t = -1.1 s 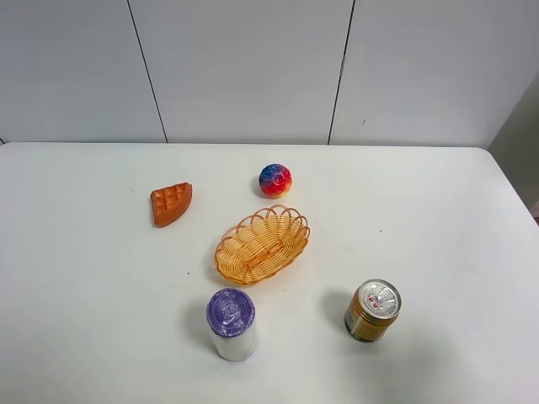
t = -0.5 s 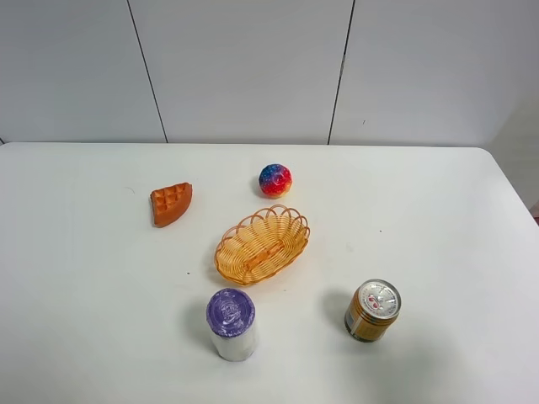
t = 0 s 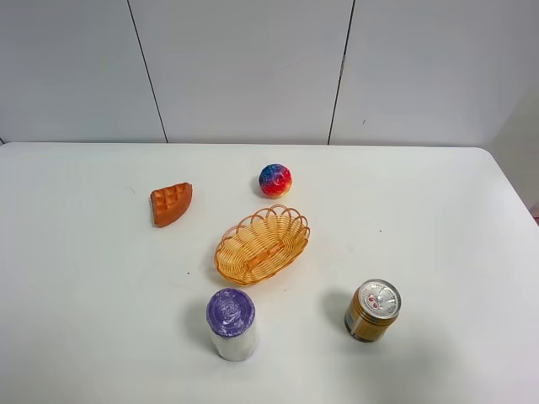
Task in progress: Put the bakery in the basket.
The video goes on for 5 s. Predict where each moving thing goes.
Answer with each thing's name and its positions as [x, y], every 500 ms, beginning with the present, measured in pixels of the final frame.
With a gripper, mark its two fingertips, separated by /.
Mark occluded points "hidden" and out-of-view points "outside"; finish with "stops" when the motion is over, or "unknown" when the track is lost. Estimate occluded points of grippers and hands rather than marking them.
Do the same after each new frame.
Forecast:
brown waffle wedge: [170, 203] [170, 203] [170, 203] [170, 203] [170, 203] [170, 203] [170, 203] [171, 204] [171, 178] [235, 189] [256, 232]
black robot gripper: outside outside [172, 151]/[125, 145] [197, 197]/[143, 190] [196, 207]/[145, 200] [190, 205]/[139, 201] [192, 211]/[144, 208] [189, 209]/[153, 207] [191, 183]/[154, 179] [252, 204]/[230, 190] [271, 248]/[250, 232]

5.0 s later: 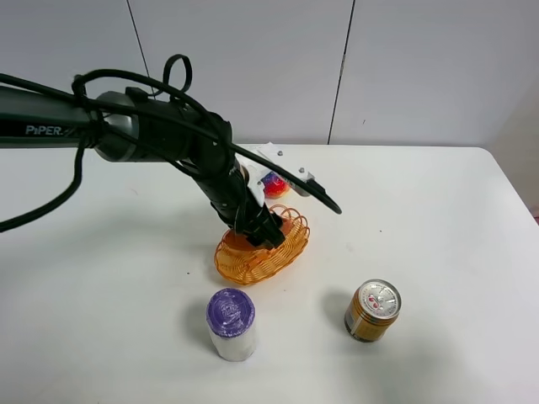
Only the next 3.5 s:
brown waffle wedge: [256, 232] [263, 240] stops
black robot gripper: [271, 248]/[250, 232] [279, 255]/[258, 239] [284, 256]/[254, 234] [224, 207]/[192, 185] [119, 122]/[94, 109] [19, 40]/[0, 35] outside outside

